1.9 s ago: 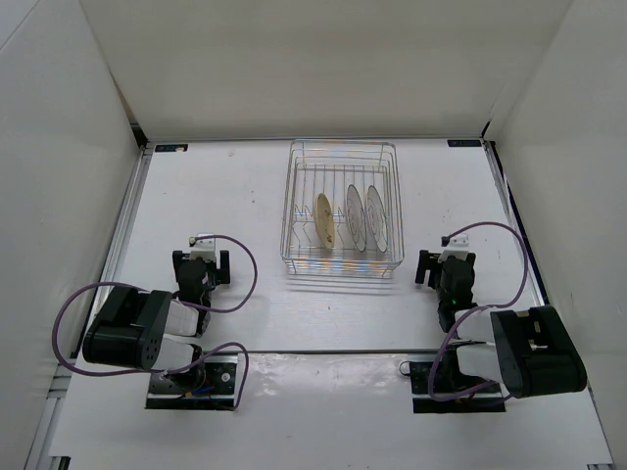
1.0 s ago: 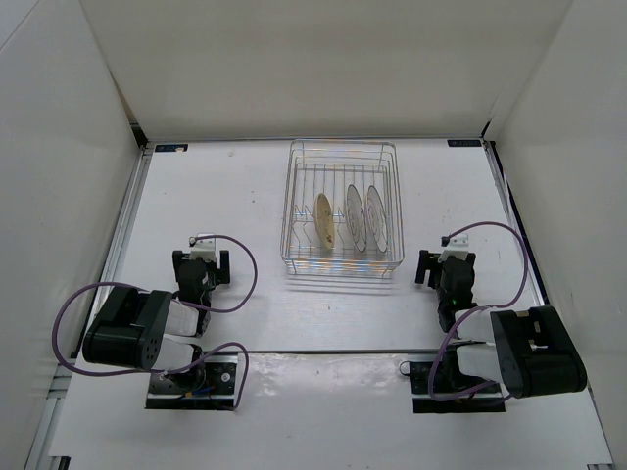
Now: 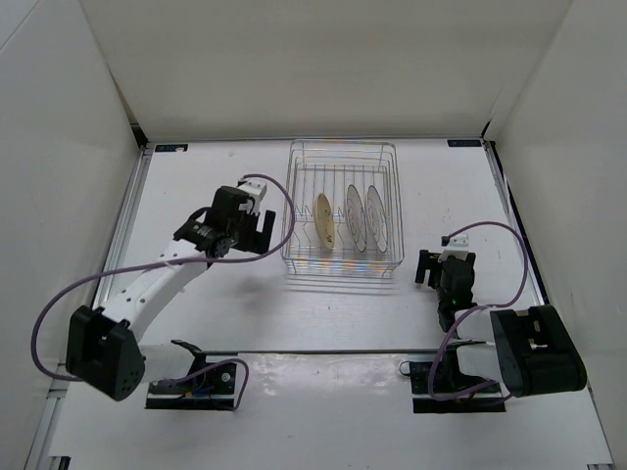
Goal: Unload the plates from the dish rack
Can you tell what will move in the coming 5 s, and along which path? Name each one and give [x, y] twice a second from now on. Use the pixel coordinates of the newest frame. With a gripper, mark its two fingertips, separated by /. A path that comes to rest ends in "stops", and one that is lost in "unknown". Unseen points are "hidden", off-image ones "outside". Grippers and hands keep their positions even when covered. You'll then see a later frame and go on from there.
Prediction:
small tan plate: [324, 220] [324, 220] [324, 220] [324, 220] [324, 220] [324, 220] [322, 216] [319, 209] [272, 199] [233, 216] [234, 263]
robot's left gripper: [236, 233]/[267, 242] [245, 232]/[275, 236] [248, 233]/[277, 234] [274, 206]/[301, 210] [307, 188]/[332, 198] [305, 207]/[320, 214] [313, 206]/[317, 208] [317, 196]/[320, 198] [289, 144]/[292, 144] [191, 222]/[193, 221] [197, 259]/[218, 252]
robot's right gripper: [425, 262]/[455, 264] [424, 236]/[455, 234] [440, 247]/[475, 245] [431, 264]/[463, 261] [432, 266]/[464, 266] stops

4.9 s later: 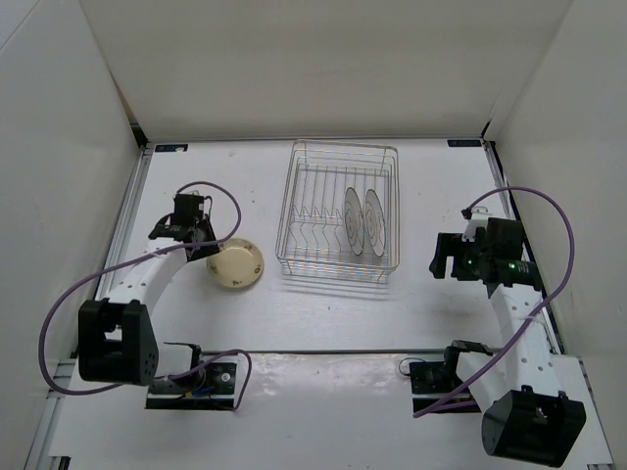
robot's left gripper: [201, 254]/[213, 250] [187, 241]/[218, 231] [274, 169]/[304, 172] [326, 184]/[353, 194] [331, 195]/[351, 204] [338, 209]/[351, 216] [343, 208]/[348, 211] [355, 188]/[360, 190] [311, 167]/[313, 167] [294, 210]/[306, 216] [325, 185]/[350, 196]

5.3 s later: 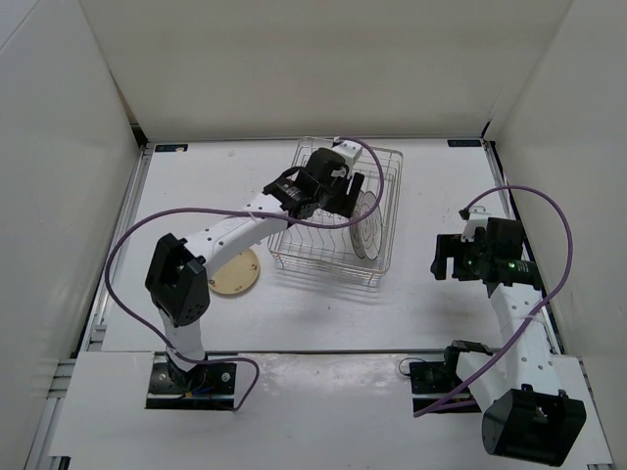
white plate with dark rim: [361, 223] [361, 223] [357, 222] [358, 214] [363, 201] [311, 213] [275, 296] [302, 308] [311, 313] stops
robot's left gripper: [330, 194]/[354, 204] [340, 208]/[359, 218] [348, 218]/[355, 221] [349, 213]/[353, 215] [365, 178]/[369, 181] [294, 195]/[299, 198] [261, 297]/[265, 297] [286, 311]/[290, 309] [286, 319]/[305, 308] [271, 316]/[298, 307] [262, 312]/[290, 306]
robot's right gripper: [432, 268]/[463, 266] [433, 268]/[463, 266] [433, 267]/[464, 265] [433, 267]/[463, 265] [432, 268]/[463, 266] [432, 268]/[462, 266] [430, 268]/[460, 265] [429, 269]/[460, 266] [430, 270]/[460, 269] [433, 228]/[463, 224] [387, 199]/[409, 194]

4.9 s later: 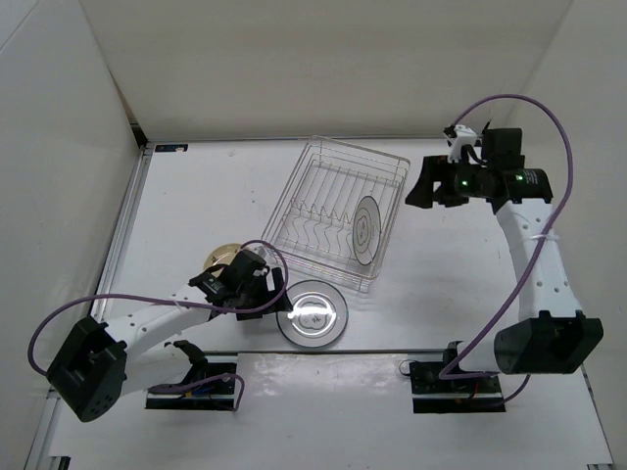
white plate with dark rim: [366, 230] [366, 230] [366, 230] [367, 230] [371, 225] [373, 222] [373, 222] [373, 222] [374, 212] [370, 189] [344, 242]
robot's left gripper: [263, 314]/[291, 308] [267, 313]/[296, 309] [262, 307]/[292, 305] [252, 304]/[283, 302] [246, 304]/[277, 302] [242, 306]/[274, 304] [238, 307]/[270, 305] [235, 310]/[267, 308] [233, 311]/[265, 309] [232, 311]/[264, 309] [223, 312]/[256, 309]
robot's right gripper: [405, 200]/[428, 197] [354, 233]/[377, 224] [376, 217]/[403, 213] [384, 236]/[399, 236] [387, 227]/[391, 227] [382, 183]/[408, 176] [359, 219]/[377, 207] [361, 235]/[375, 226] [365, 220]/[367, 218] [362, 183]/[362, 183] [358, 255]/[358, 254]

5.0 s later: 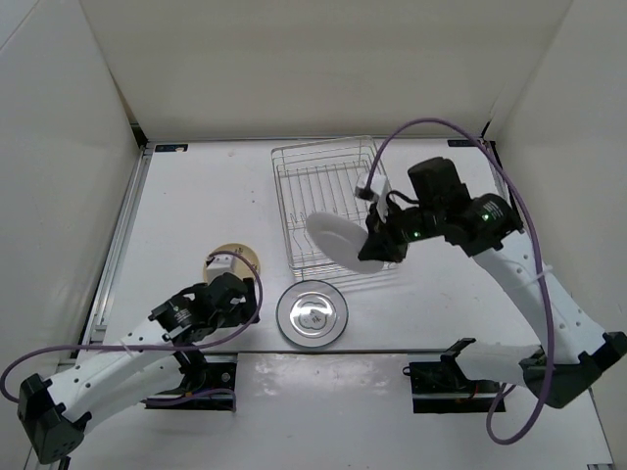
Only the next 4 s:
white plate with dark rim: [344, 242] [332, 287] [317, 299] [314, 300] [315, 306] [311, 311] stops
robot's left gripper: [223, 312]/[256, 309] [203, 317]/[237, 311] [201, 316]/[235, 310] [202, 313]/[236, 307] [199, 315]/[233, 308] [200, 315]/[234, 308] [224, 326]/[255, 320] [224, 298]/[257, 299] [190, 292]/[225, 298]
robot's right gripper: [358, 255]/[358, 255] [354, 308]/[354, 307] [341, 298]/[341, 297] [331, 299]/[331, 298] [325, 311]/[325, 296] [313, 315]/[312, 277] [356, 266]/[356, 265] [400, 214]/[429, 198] [435, 254]/[468, 249]

